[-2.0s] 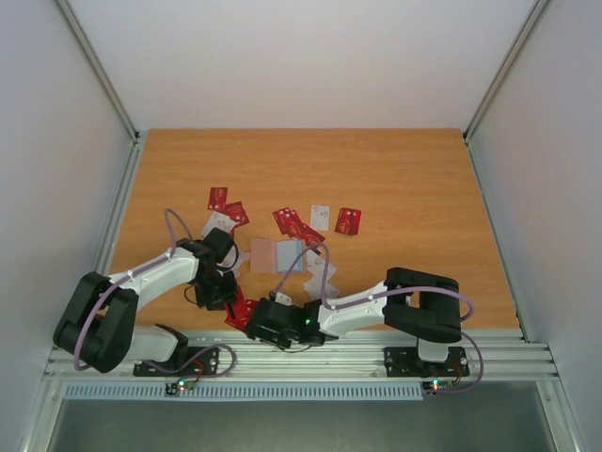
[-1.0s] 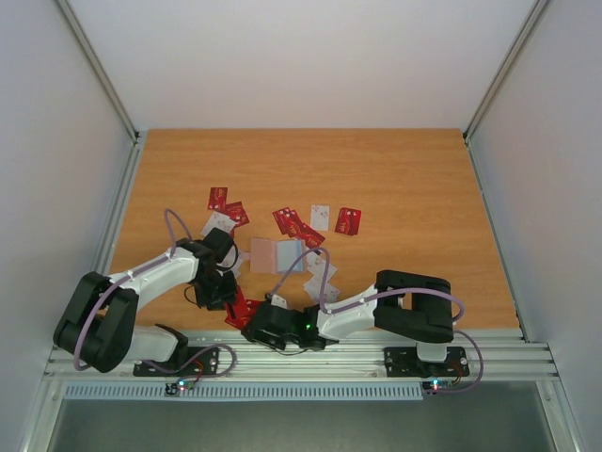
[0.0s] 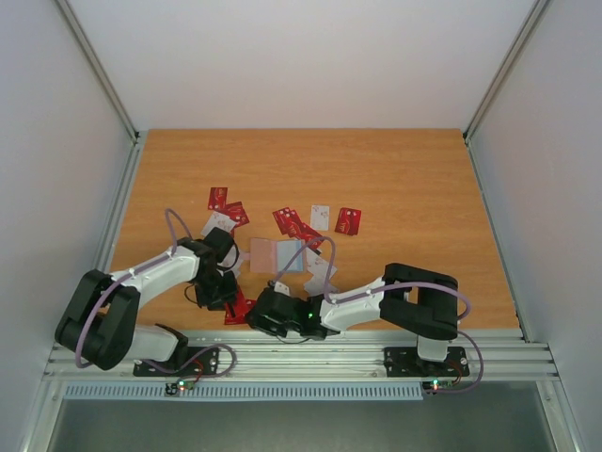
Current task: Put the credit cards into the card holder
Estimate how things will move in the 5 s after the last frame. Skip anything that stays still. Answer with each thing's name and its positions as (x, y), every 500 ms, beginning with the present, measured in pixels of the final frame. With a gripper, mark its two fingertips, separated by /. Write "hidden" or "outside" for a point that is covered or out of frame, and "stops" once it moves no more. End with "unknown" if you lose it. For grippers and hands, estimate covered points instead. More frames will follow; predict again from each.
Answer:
red credit card: (241, 314) (242, 312) (259, 302) (290, 276) (289, 243) (283, 241) (283, 242) (280, 240) (276, 236) (259, 239) (258, 244)
robot's left gripper: (228, 309)/(237, 306) (228, 310)/(238, 306) (224, 302)/(241, 295) (219, 273)/(242, 266) (246, 230)/(266, 235) (276, 227)/(282, 232) (281, 231)/(282, 233) (282, 235)/(282, 235) (273, 231)/(273, 231) (259, 233)/(259, 233) (257, 242)/(257, 242)
robot's right gripper: (246, 319)/(253, 318) (250, 313)/(250, 313) (265, 301)/(265, 301) (295, 277)/(295, 277) (303, 236)/(303, 236) (297, 233)/(297, 233) (298, 234)/(298, 234) (296, 231)/(296, 231) (301, 242)/(313, 238) (295, 243)/(309, 243) (286, 244)/(299, 244)

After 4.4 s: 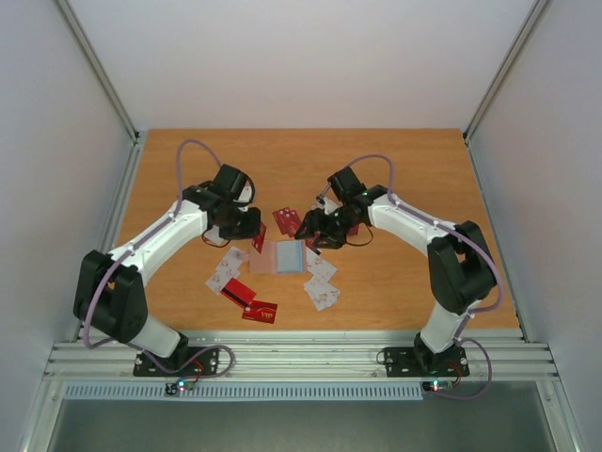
red credit card: (259, 238) (258, 243) (258, 248) (258, 251) (259, 251) (252, 246) (242, 242) (261, 247) (269, 241) (271, 239) (279, 253)
pink card holder with clear sleeves: (277, 256) (278, 257) (278, 258) (279, 258) (279, 258) (280, 259) (280, 259) (280, 258) (283, 258) (288, 256) (295, 261)
robot's left gripper: (260, 233)/(260, 233) (257, 242)/(257, 242) (258, 245)/(258, 245) (260, 246)/(260, 246) (260, 246)/(260, 246) (252, 236)/(252, 236) (241, 237)/(241, 237) (260, 245)/(260, 245) (268, 240)/(268, 240) (271, 238)/(271, 238) (279, 251)/(279, 251)
robot's right gripper: (296, 242)/(310, 241) (287, 244)/(300, 243) (284, 245)/(296, 245) (282, 249)/(294, 248) (271, 251)/(282, 248) (264, 250)/(274, 247) (254, 252)/(264, 250) (264, 245)/(272, 245) (274, 242)/(279, 242) (280, 234)/(287, 235) (284, 218)/(291, 217)

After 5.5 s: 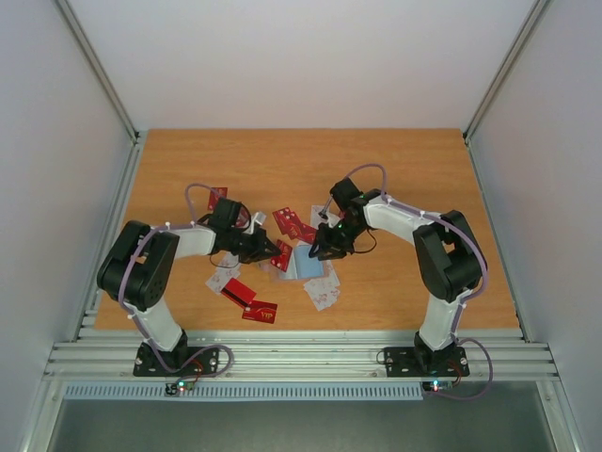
red credit card: (280, 255) (284, 258) (286, 262) (285, 263) (285, 263) (288, 262) (291, 262) (294, 262) (297, 261) (299, 261) (302, 260)
pink card holder with clear sleeves: (297, 263) (300, 265) (301, 264) (301, 264) (302, 265) (306, 265) stops
robot's left gripper: (281, 253)/(281, 253) (285, 256)/(285, 256) (285, 261)/(285, 261) (286, 259)/(286, 259) (287, 261)/(287, 261) (288, 261)/(288, 261) (290, 259)/(290, 259) (295, 259)/(295, 259) (298, 259)/(298, 259) stops
robot's right gripper: (310, 257)/(317, 256) (312, 259)/(317, 258) (311, 259)/(316, 258) (312, 259)/(316, 258) (313, 262)/(318, 260) (314, 262)/(319, 261) (323, 263)/(332, 260) (329, 266)/(334, 264) stops

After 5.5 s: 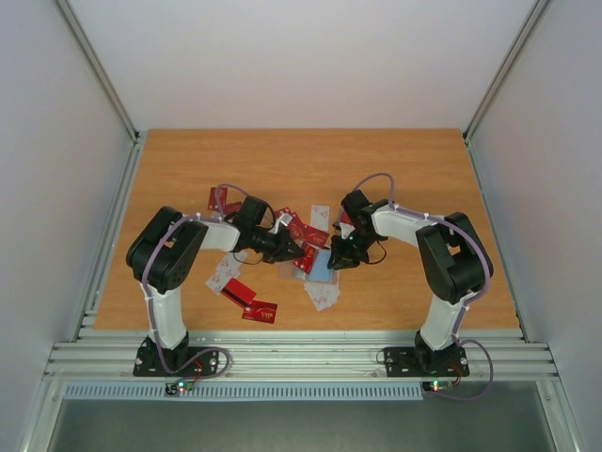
robot's left gripper: (305, 255)/(305, 255) (305, 255)/(305, 255) (304, 257)/(304, 257) (306, 259)/(306, 259) (304, 261)/(304, 261) (308, 263)/(308, 263) (303, 267)/(306, 266) (298, 271)/(307, 270) (295, 275)/(306, 276) (297, 277)/(307, 279) (293, 274)/(308, 278)

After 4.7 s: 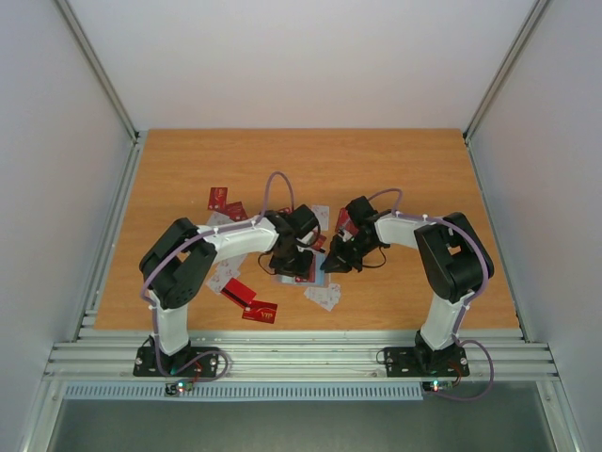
robot's left gripper: (295, 275)/(309, 278) (295, 272)/(309, 276) (300, 273)/(308, 275) (301, 275)/(308, 276) (299, 265)/(310, 266) (298, 266)/(301, 266) (297, 273)/(297, 273) stops

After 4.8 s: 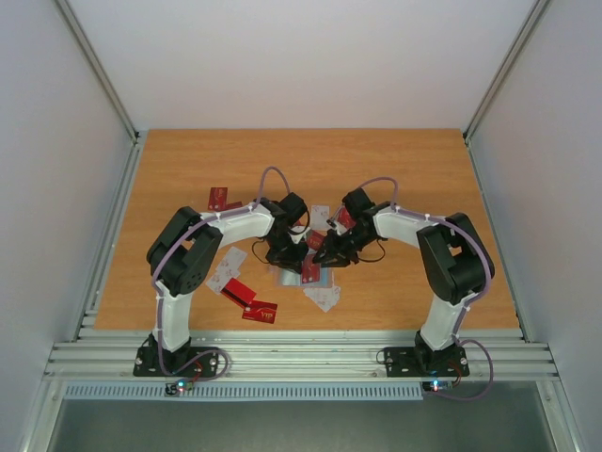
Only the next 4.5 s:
red credit card: (311, 268) (307, 266) (300, 267) (292, 268) (290, 268) (290, 268) (290, 268) hidden (290, 268) (290, 268)
robot's left gripper: (302, 273)/(302, 273) (302, 272)/(302, 272) (293, 262)/(293, 262) (276, 259)/(276, 259) (271, 260)/(271, 260) (271, 257)/(277, 257) (232, 285)/(251, 284) (222, 307)/(240, 300) (245, 291)/(258, 289) (257, 290)/(268, 292)
robot's right gripper: (313, 263)/(318, 264) (305, 265)/(310, 265) (300, 265)/(305, 264) (289, 263)/(293, 263) (291, 262)/(296, 261) (323, 263)/(329, 261) (309, 281)/(316, 278) (269, 291)/(275, 286) (301, 310)/(313, 308) (292, 326)/(307, 326)

